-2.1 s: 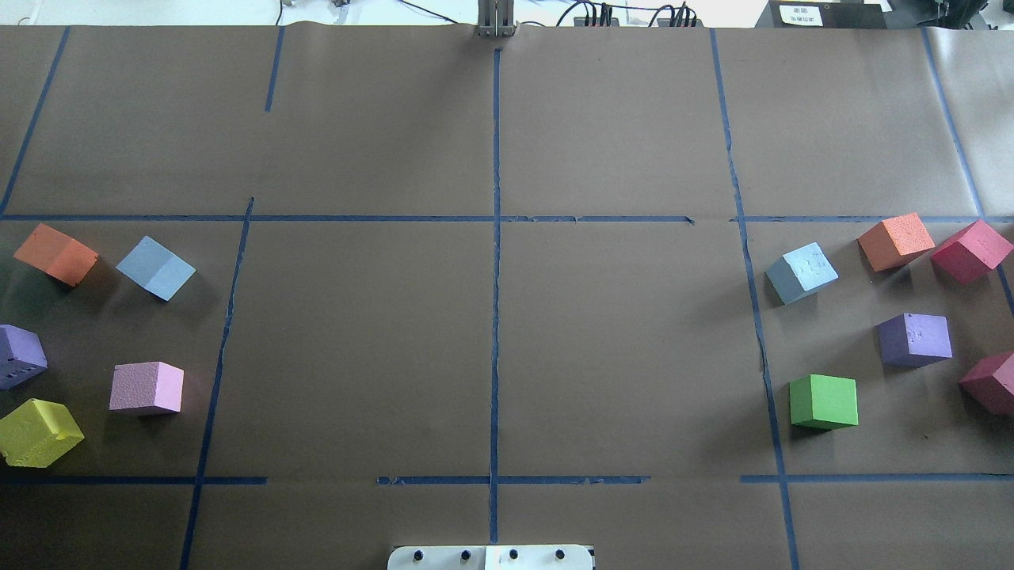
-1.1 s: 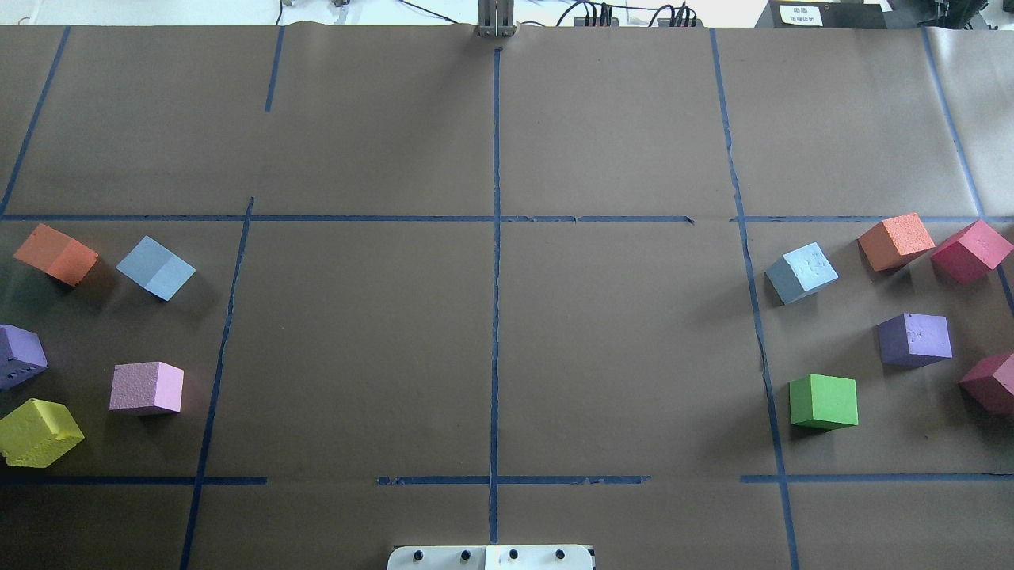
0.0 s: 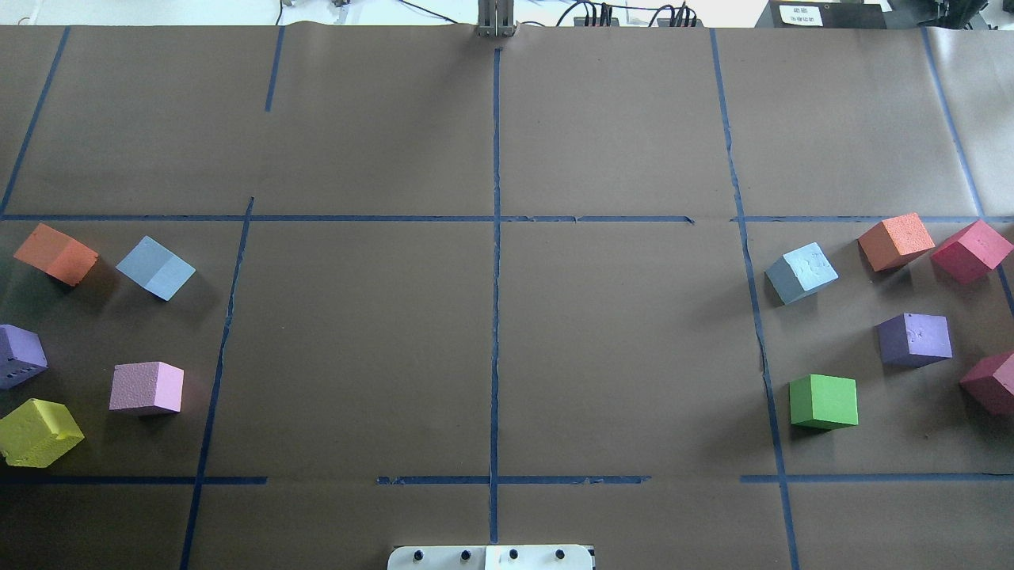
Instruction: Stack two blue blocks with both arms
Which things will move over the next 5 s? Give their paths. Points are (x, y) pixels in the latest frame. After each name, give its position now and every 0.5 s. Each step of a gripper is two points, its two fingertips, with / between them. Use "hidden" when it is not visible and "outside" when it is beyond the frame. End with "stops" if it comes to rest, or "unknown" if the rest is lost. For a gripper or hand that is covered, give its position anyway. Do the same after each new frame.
light blue block: (802, 274) (802, 274) (802, 274) (802, 274) (802, 274) (801, 273) (757, 263) (666, 255) (581, 267) (506, 279) (502, 279)
robot's right gripper: outside (928, 204)/(979, 193) (827, 228)/(878, 210) (798, 256)/(848, 237) (787, 281)/(835, 262) (786, 291)/(827, 275) (748, 272)/(776, 263) (572, 270)/(605, 271) (503, 275)/(536, 281) (493, 285)/(525, 291) (488, 290)/(520, 295)

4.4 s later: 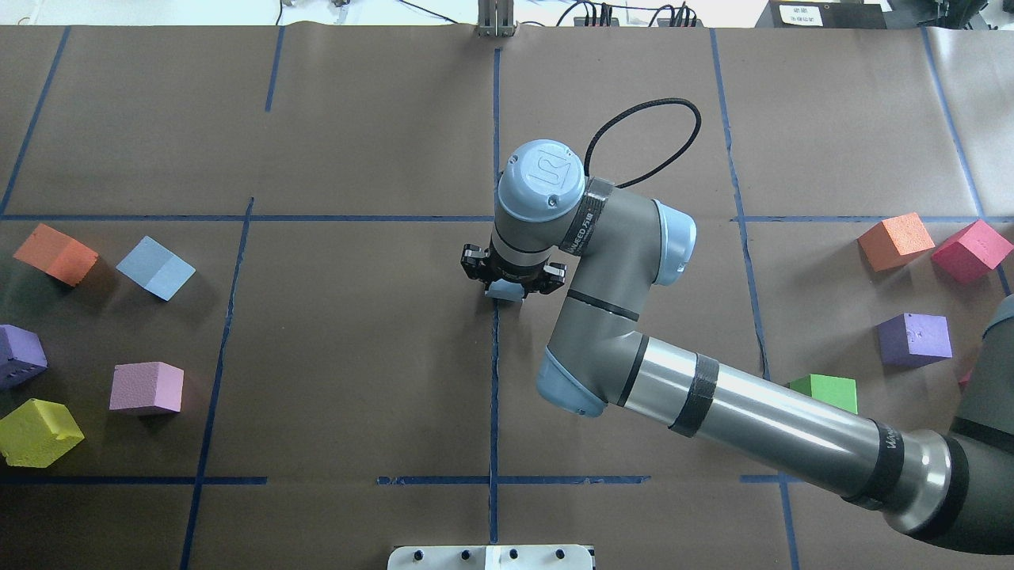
light blue block: (155, 268) (155, 268) (155, 268) (155, 268) (155, 268) (155, 268) (155, 268) (155, 268) (155, 268) (177, 264) (230, 254)
robot's left gripper: outside outside outside outside outside outside (43, 235)/(80, 267) (105, 247)/(140, 278) (134, 255)/(170, 284) (140, 257)/(178, 286) (151, 269)/(182, 292)
robot's right gripper: (493, 284)/(525, 290) (489, 289)/(521, 295) (484, 294)/(516, 298) (480, 292)/(512, 296) (469, 287)/(524, 294) (504, 250)/(565, 261) (629, 236)/(692, 249) (656, 242)/(718, 254) (659, 243)/(722, 255) (665, 247)/(727, 258) (667, 248)/(729, 260)

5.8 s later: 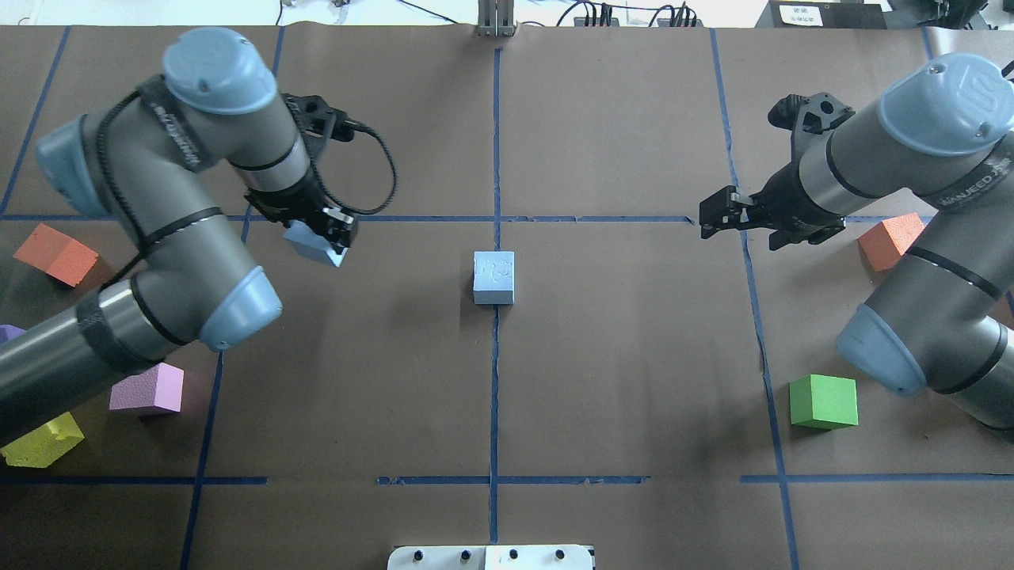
light blue block: (318, 238) (412, 249) (452, 253) (492, 258) stops
robot's left gripper: (301, 235)/(333, 247) (425, 256)/(460, 261) (466, 267)/(501, 271) (473, 268)/(508, 271) (473, 267)/(507, 271) (474, 269)/(508, 272) (476, 270)/(510, 273) (465, 267)/(519, 272) (447, 247)/(510, 251) (322, 199)/(388, 209) (78, 158)/(137, 183)
robot's right gripper: (703, 233)/(765, 243) (737, 233)/(799, 240) (743, 236)/(804, 244) (744, 237)/(805, 245) (744, 237)/(805, 244) (744, 238)/(805, 245) (744, 238)/(806, 246) (744, 238)/(805, 246) (744, 238)/(805, 246) (756, 226)/(818, 234) (880, 197)/(941, 202)

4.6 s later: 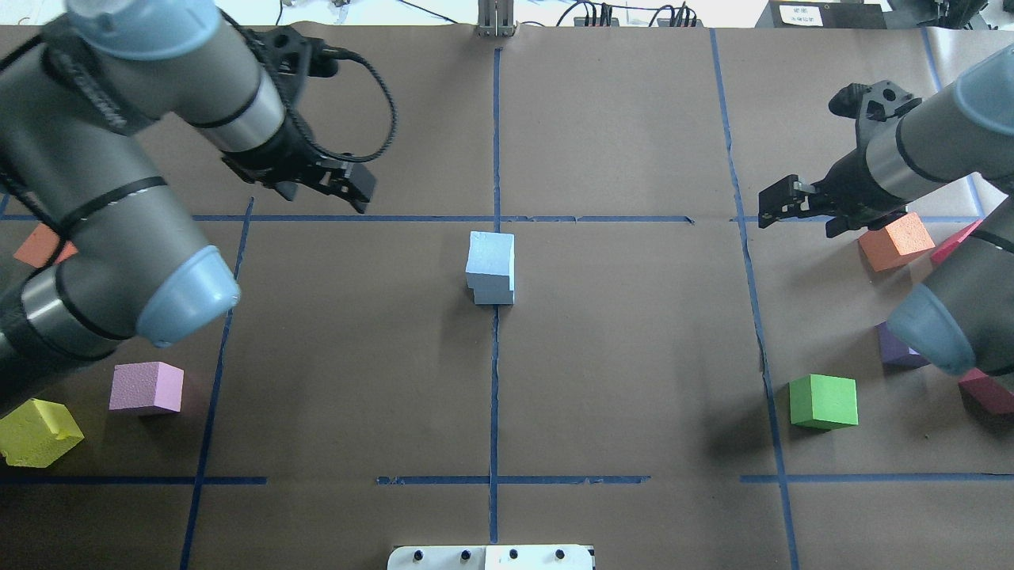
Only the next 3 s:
robot's left gripper: (291, 193)/(356, 205) (33, 154)/(92, 181) outside outside outside outside outside
robot's right gripper: (767, 221)/(829, 229) (903, 195)/(964, 199) outside outside outside stops

